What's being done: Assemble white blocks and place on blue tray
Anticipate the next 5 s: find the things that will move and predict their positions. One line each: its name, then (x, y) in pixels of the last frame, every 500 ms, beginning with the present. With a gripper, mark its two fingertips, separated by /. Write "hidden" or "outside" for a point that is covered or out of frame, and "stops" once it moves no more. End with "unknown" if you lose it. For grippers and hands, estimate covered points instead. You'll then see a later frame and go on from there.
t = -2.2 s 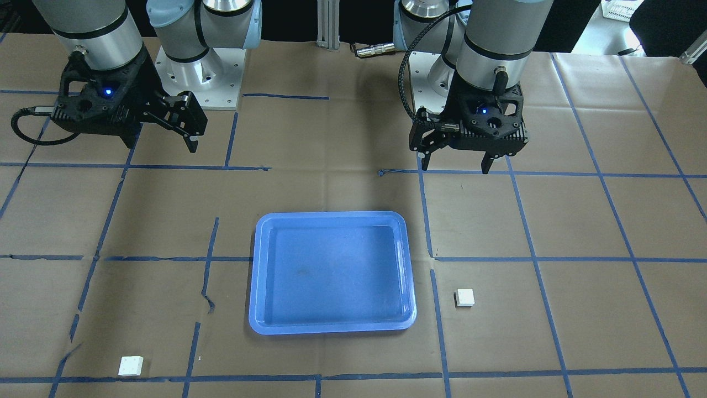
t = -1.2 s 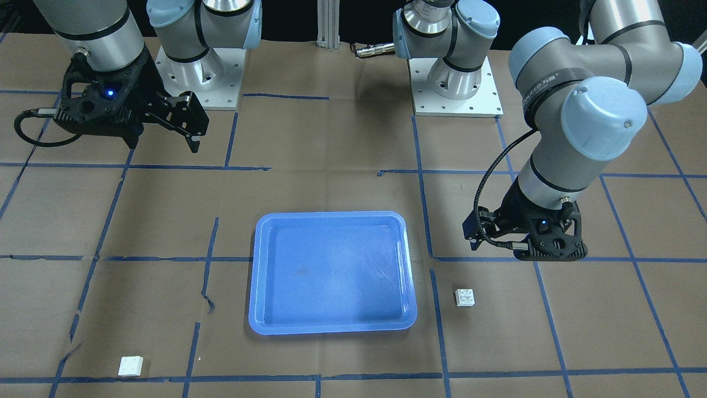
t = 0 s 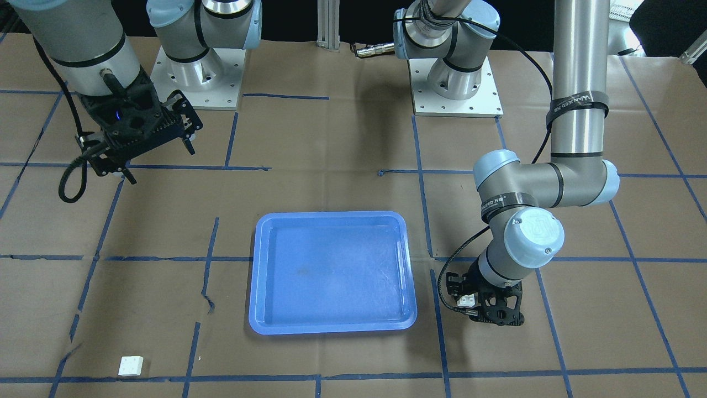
white block: (466, 298) hidden hidden (356, 261) (348, 261) (336, 262) stops
white block: (131, 366) (131, 366) (131, 366) (131, 366) (131, 366) (131, 366) (131, 366) (129, 366) (124, 366) (156, 327) (197, 285)
robot's left gripper: (480, 298)/(456, 296) (474, 295)/(458, 293) (413, 277)/(399, 267) (364, 266)/(359, 252) (343, 264)/(342, 250) (336, 270)/(335, 256) (338, 274)/(336, 237) (387, 212)/(376, 172) (449, 152)/(419, 116) (473, 138)/(423, 120) (477, 132)/(423, 128)
robot's right gripper: (191, 151)/(136, 174) (159, 186)/(125, 231) (105, 248)/(91, 303) (74, 309)/(59, 368) (101, 335)/(88, 390) (130, 333)/(121, 383) (139, 335)/(131, 380) (138, 348)/(133, 375) (126, 357)/(121, 376) (135, 325)/(130, 345) (210, 275)/(206, 293)

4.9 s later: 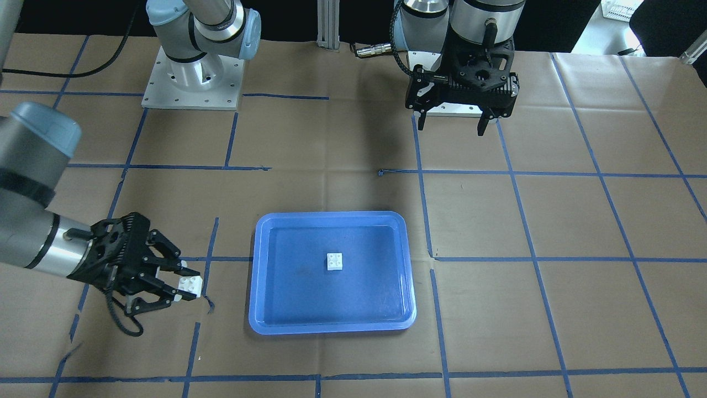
white block: (190, 286) (248, 278) (306, 269) (313, 267) (318, 265) (320, 261) stops
robot's right gripper: (198, 277)/(195, 296) (287, 263)/(284, 279) (313, 263)/(310, 277) (319, 263)/(317, 277) (323, 259)/(322, 273) (326, 254)/(325, 268) stops

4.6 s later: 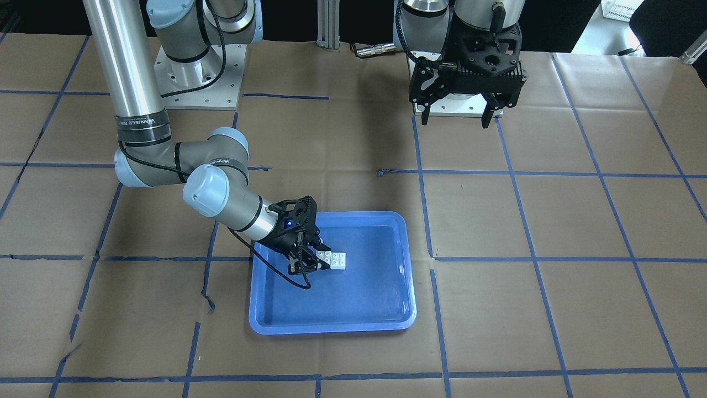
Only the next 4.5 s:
robot's right gripper: (328, 253)/(327, 266) (328, 253)/(327, 267) (328, 254)/(327, 267) (328, 251)/(326, 269) (327, 249)/(322, 277) (310, 246)/(291, 285) (263, 240)/(226, 274) (196, 195)/(142, 214) (183, 150)/(124, 150) (194, 138)/(136, 134)

